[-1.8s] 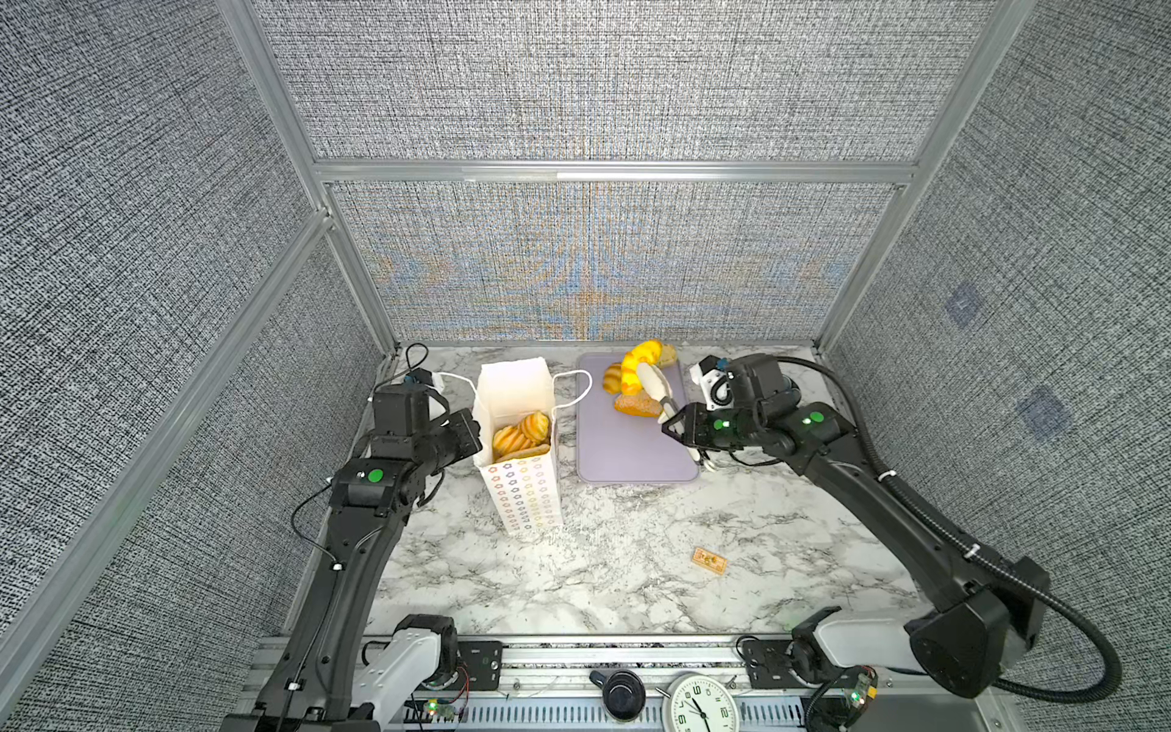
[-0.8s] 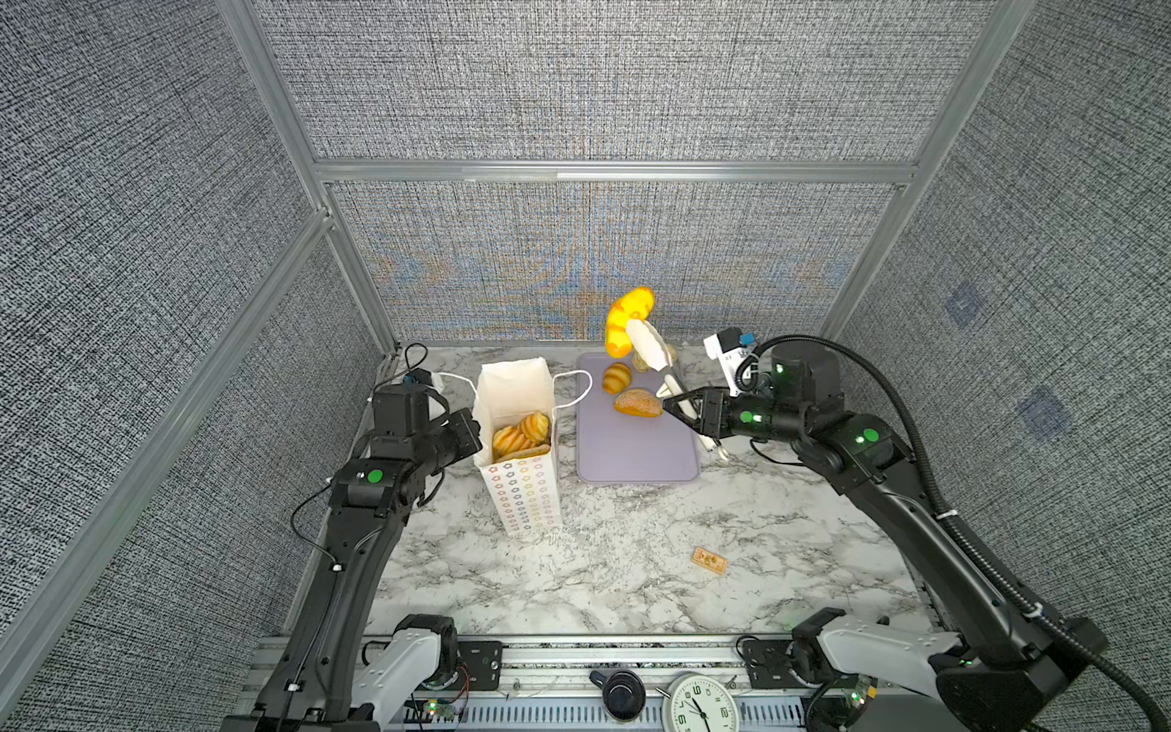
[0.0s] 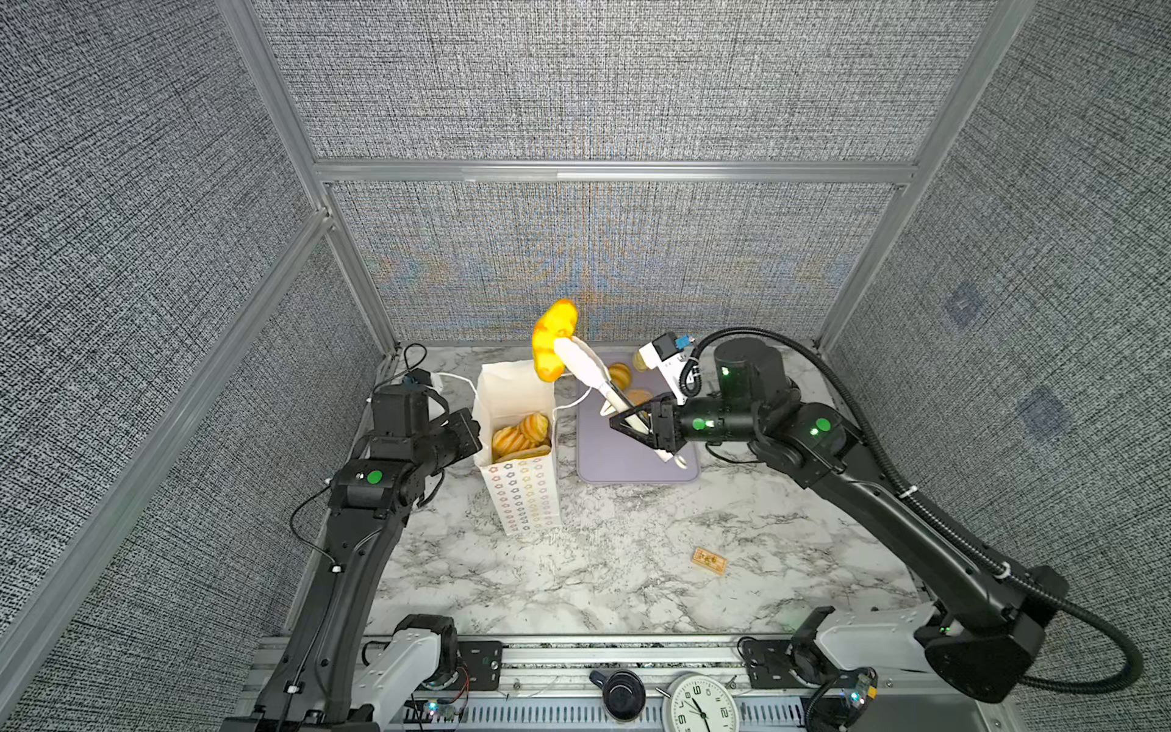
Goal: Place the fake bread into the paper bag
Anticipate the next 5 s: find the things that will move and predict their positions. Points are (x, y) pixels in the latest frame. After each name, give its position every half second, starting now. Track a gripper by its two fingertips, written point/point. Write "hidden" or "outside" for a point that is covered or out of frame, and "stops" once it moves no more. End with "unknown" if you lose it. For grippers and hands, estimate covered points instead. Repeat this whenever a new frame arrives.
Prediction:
yellow ring-shaped bread: (556, 340) (535, 368) (521, 391) (521, 401) hidden hidden hidden hidden hidden hidden hidden
robot's right gripper: (612, 421)/(620, 417) (597, 440)/(607, 433) (589, 459)/(599, 450) (590, 468)/(601, 457) (588, 470)/(603, 456) (592, 465)/(607, 451) (609, 448)/(627, 434) (636, 433)/(655, 422) (664, 427)/(683, 425) (668, 430)/(685, 433) (668, 420)/(684, 425)

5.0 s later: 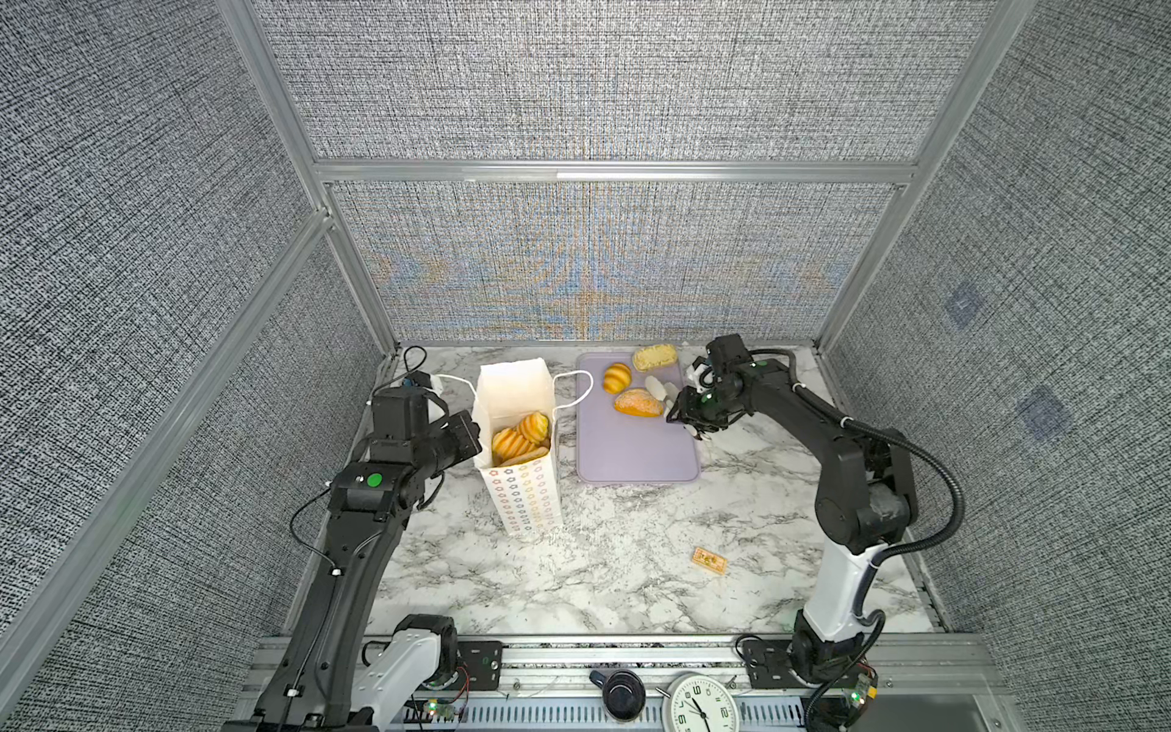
oval sesame bread: (637, 404) (637, 404) (637, 406) (629, 411) (614, 417) stops
robot's right gripper: (668, 420)/(684, 425) (671, 417)/(684, 423) (671, 427)/(682, 432) (665, 442)/(676, 447) (644, 455)/(655, 459) (641, 449)/(653, 451) (649, 447)/(664, 445) (645, 450)/(665, 446) (639, 450)/(660, 446) stops

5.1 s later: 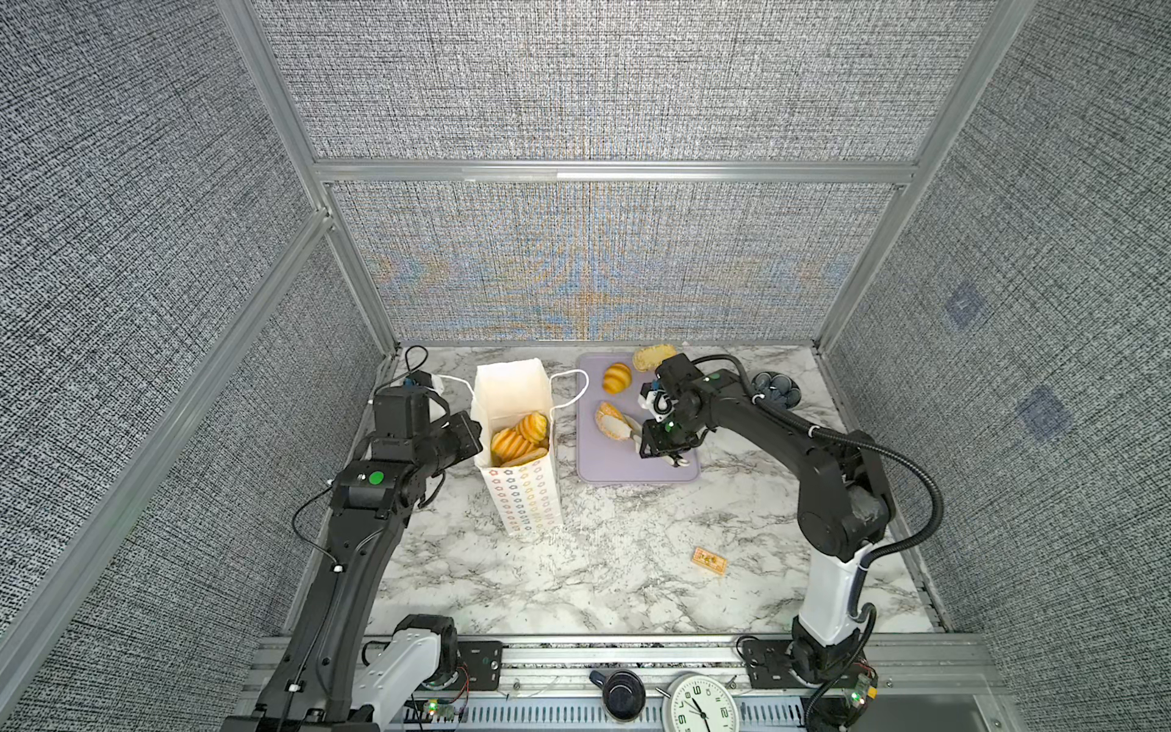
oval sesame bread: (611, 421) (615, 406) (626, 381) (623, 355) (620, 330) (601, 323) (572, 328) (546, 347) (527, 374) (518, 392) (518, 401)
robot's right gripper: (642, 455)/(655, 453) (646, 444)/(659, 443) (658, 427)/(670, 427) (663, 408)/(675, 409) (658, 393)/(668, 394) (647, 393)/(655, 393) (629, 399)/(636, 397) (606, 417)/(615, 412) (591, 436)/(601, 429) (584, 448)/(595, 439) (581, 448)/(595, 436)

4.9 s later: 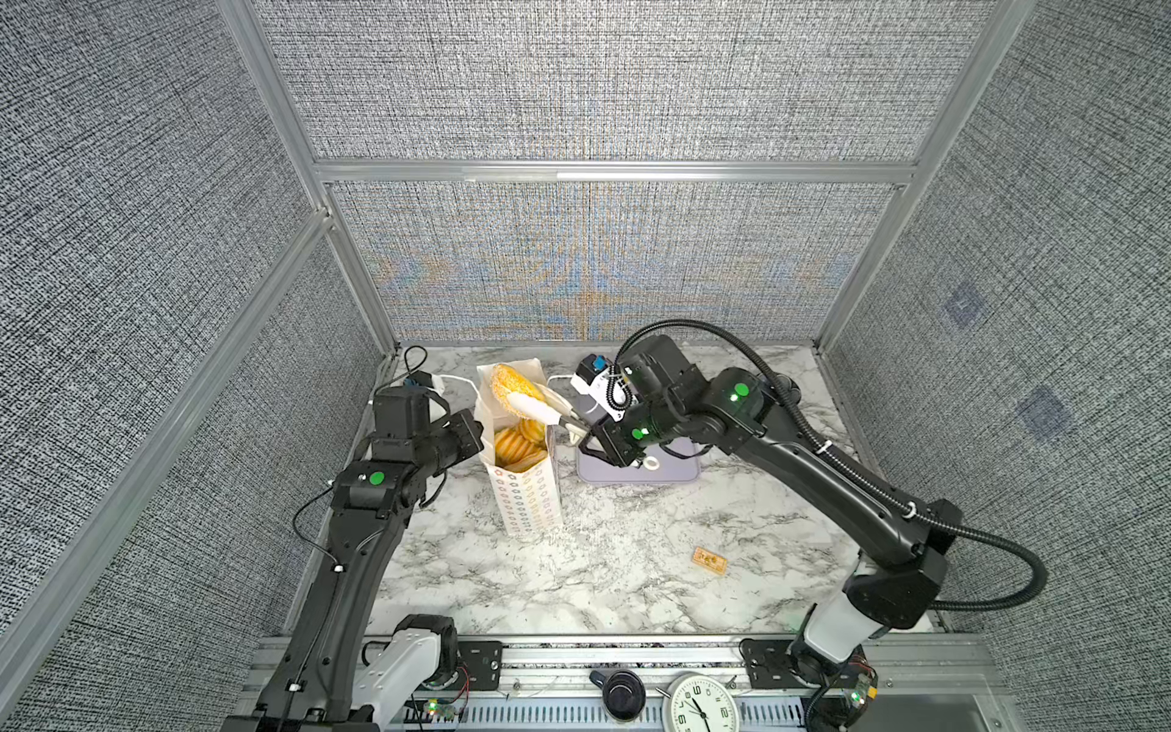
oval sesame bread: (518, 393) (516, 431) (514, 448) stops
robot's right gripper: (582, 448)/(594, 437) (580, 451)/(600, 434) (584, 446)/(603, 429) (606, 422)/(628, 406) (655, 393)/(680, 385) (650, 416)/(673, 412) (639, 424)/(661, 423) (630, 421)/(655, 421) (626, 415)/(651, 415) stops

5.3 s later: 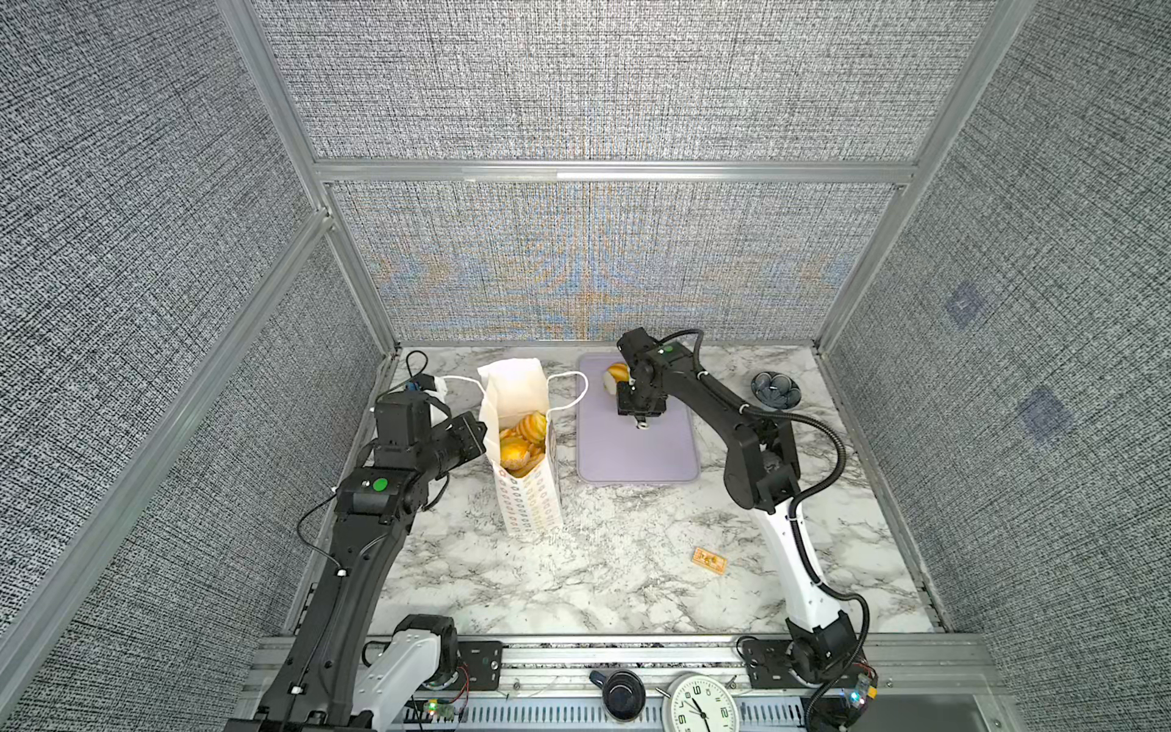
small striped bread roll: (618, 377) (623, 382) (628, 381) (632, 380) (633, 366) (635, 350) (639, 333) (639, 317) (611, 310) (575, 323) (537, 351)
robot's right gripper: (622, 412)/(641, 412) (628, 415)/(644, 416) (637, 419)/(653, 419) (644, 421)/(659, 421) (650, 410)/(665, 411) (651, 403)/(667, 403) (663, 395)/(678, 395) (660, 386)/(675, 386) (644, 386)/(658, 383) (613, 397)/(627, 390) (586, 419)/(600, 409)

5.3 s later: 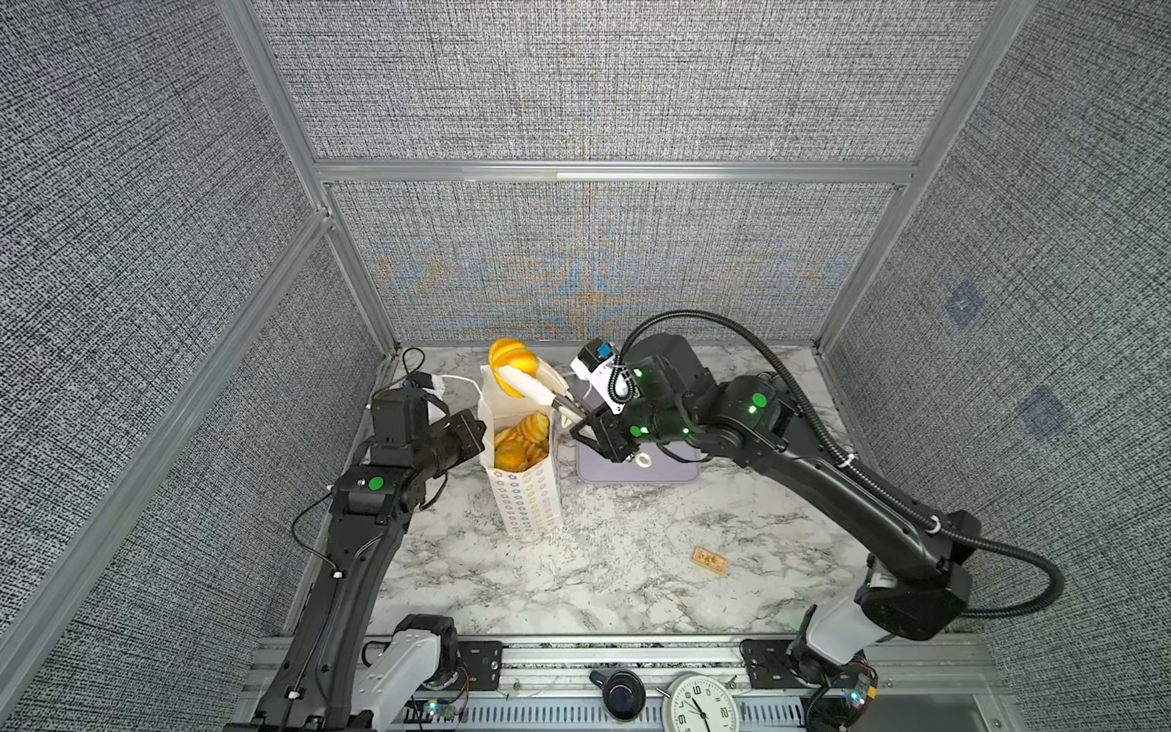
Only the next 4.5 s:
small striped bread roll: (514, 368) (510, 390) (516, 401) (520, 408) (535, 431) stops
robot's right gripper: (573, 432)/(588, 420) (570, 448)/(585, 434) (573, 456)/(588, 442) (573, 460)/(593, 442) (576, 457)/(598, 437) (596, 436)/(620, 417) (645, 399)/(672, 387) (671, 382)/(693, 386) (676, 378)/(688, 391) (675, 382)/(684, 398)

